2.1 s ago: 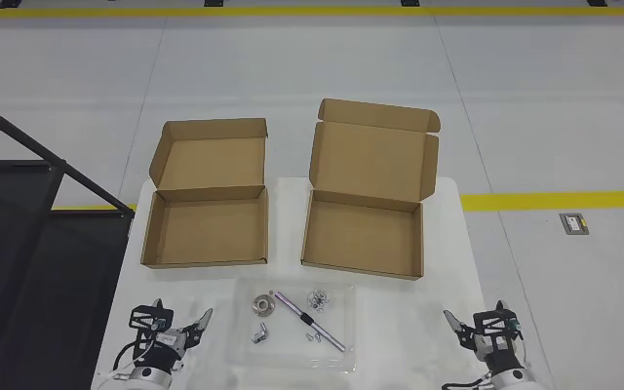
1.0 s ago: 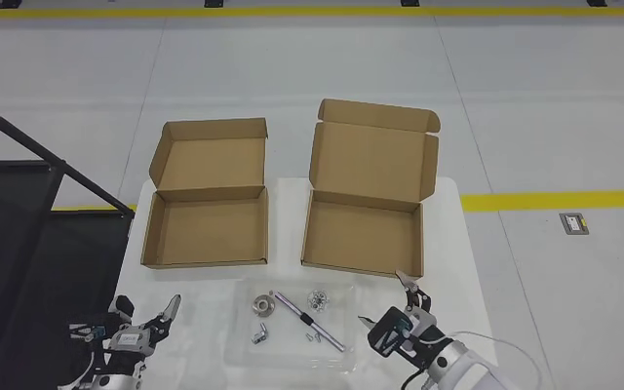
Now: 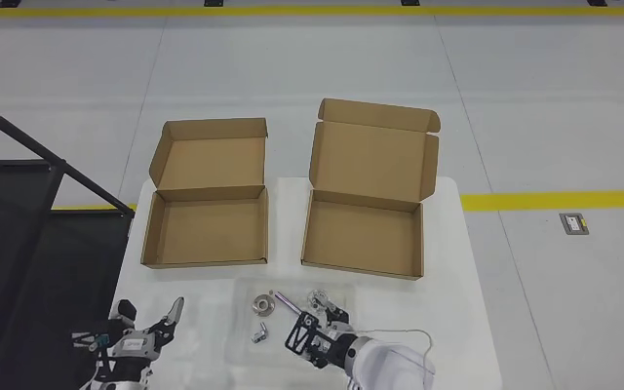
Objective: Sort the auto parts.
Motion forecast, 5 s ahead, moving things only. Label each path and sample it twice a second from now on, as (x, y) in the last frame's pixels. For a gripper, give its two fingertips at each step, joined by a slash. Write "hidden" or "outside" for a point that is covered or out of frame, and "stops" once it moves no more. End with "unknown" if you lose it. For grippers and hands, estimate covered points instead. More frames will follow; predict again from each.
round perforated metal hub: (318, 300) (318, 300) (318, 300) (318, 300) (318, 300) (322, 248) (325, 211) (329, 205) (337, 207) (338, 212) (338, 213)
robot's right gripper: (294, 356)/(326, 297) (288, 353)/(322, 296) (291, 337)/(333, 294) (291, 324)/(336, 292) (305, 306)/(323, 295) (302, 278)/(322, 262) (315, 206)/(335, 195) (315, 210)/(335, 200) (327, 208)/(344, 203) (325, 215)/(347, 209) (308, 212)/(353, 199)

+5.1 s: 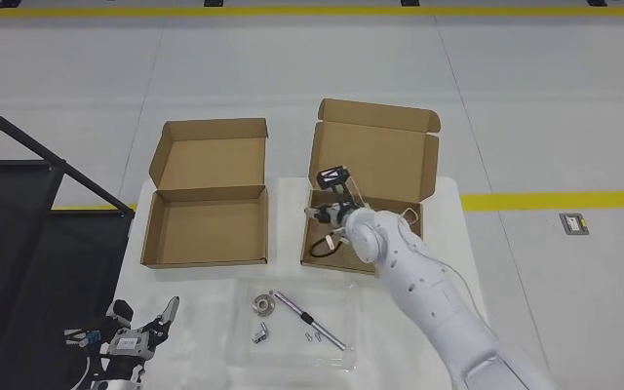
metal rod with black band: (310, 322) (310, 322) (310, 322) hidden hidden hidden hidden (334, 218) (343, 215) (359, 228) (363, 237)
small silver screw: (318, 336) hidden hidden hidden hidden hidden hidden (314, 336) (313, 338) (313, 347) (314, 352)
robot's right gripper: (304, 212)/(349, 197) (292, 296)/(331, 250) (295, 333)/(310, 306) (298, 330)/(314, 305) (299, 330)/(312, 309) (302, 322)/(309, 312) (290, 300)/(291, 299) (311, 239)/(312, 238) (338, 208)/(339, 208) (358, 223)/(358, 222) (366, 230)/(367, 229)

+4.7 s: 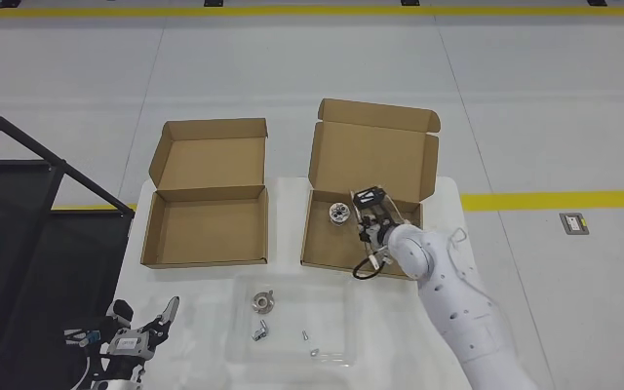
robot's right gripper: (360, 226)/(361, 225) (366, 230)/(367, 230) (359, 228)/(373, 222) (330, 250)/(348, 232) (315, 316)/(343, 261) (314, 317)/(342, 262) (294, 342)/(329, 289) (292, 339)/(331, 291) (290, 340)/(330, 299) (299, 335)/(321, 317) (296, 339)/(314, 325)

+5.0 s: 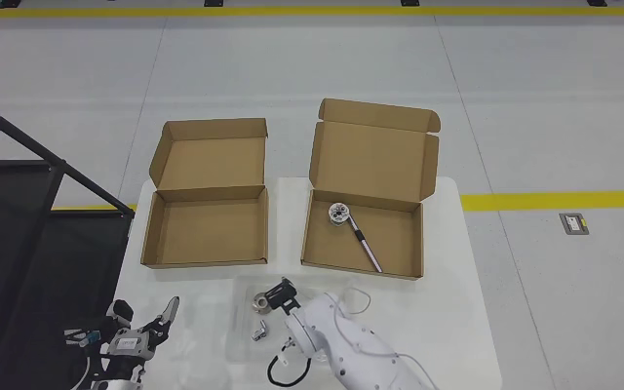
robot's right gripper: (296, 339)/(314, 325) (297, 340)/(313, 330) (305, 335)/(306, 334) (298, 303)/(298, 303) (313, 252)/(314, 252) (331, 230)/(331, 230) (376, 211)/(377, 211) (384, 217)/(388, 218) (382, 216)/(397, 222) (366, 220)/(382, 225) (314, 289)/(337, 273)

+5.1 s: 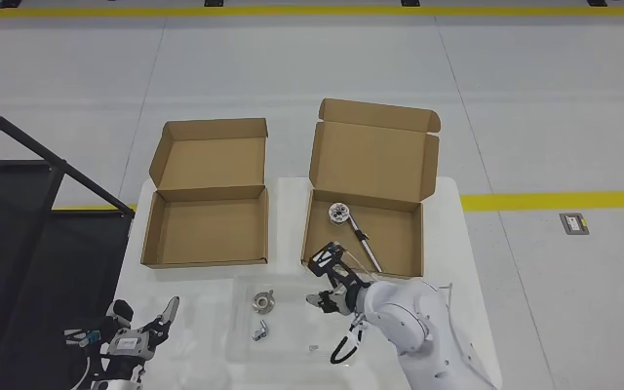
robot's right gripper: (305, 302)/(333, 277) (294, 321)/(332, 275) (297, 347)/(309, 286) (302, 354)/(307, 293) (308, 355)/(307, 301) (305, 353)/(303, 300) (312, 358)/(307, 309) (313, 348)/(310, 320) (314, 349)/(311, 324) (313, 346)/(311, 328) (311, 342)/(310, 328)

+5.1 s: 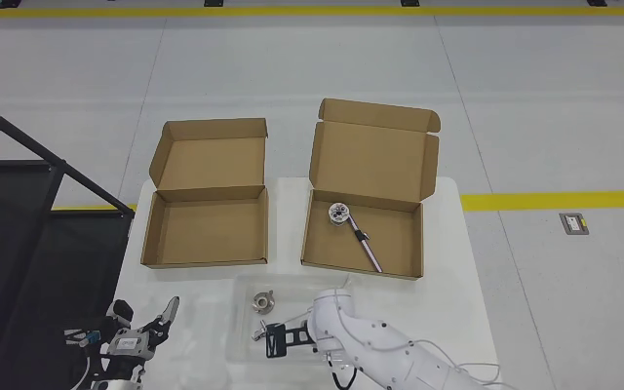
small silver screw: hidden hidden hidden (314, 280) hidden hidden hidden hidden hidden (371, 244) (371, 244)
robot's left gripper: (117, 303)/(181, 299) (117, 303)/(181, 299) (117, 303)/(181, 299) (117, 303)/(181, 299) (117, 303)/(181, 299) (117, 303)/(181, 299) (117, 303)/(181, 299) (117, 303)/(181, 299) (138, 296)/(199, 305) (193, 275)/(233, 336) (196, 276)/(234, 338)
robot's right gripper: (311, 342)/(310, 328) (303, 327)/(303, 326) (308, 288)/(309, 287) (313, 284)/(314, 283) (372, 217)/(373, 216) (381, 229)/(382, 229) (377, 238)/(388, 234) (375, 233)/(385, 229) (334, 270)/(349, 248) (320, 347)/(343, 277) (320, 350)/(345, 276)

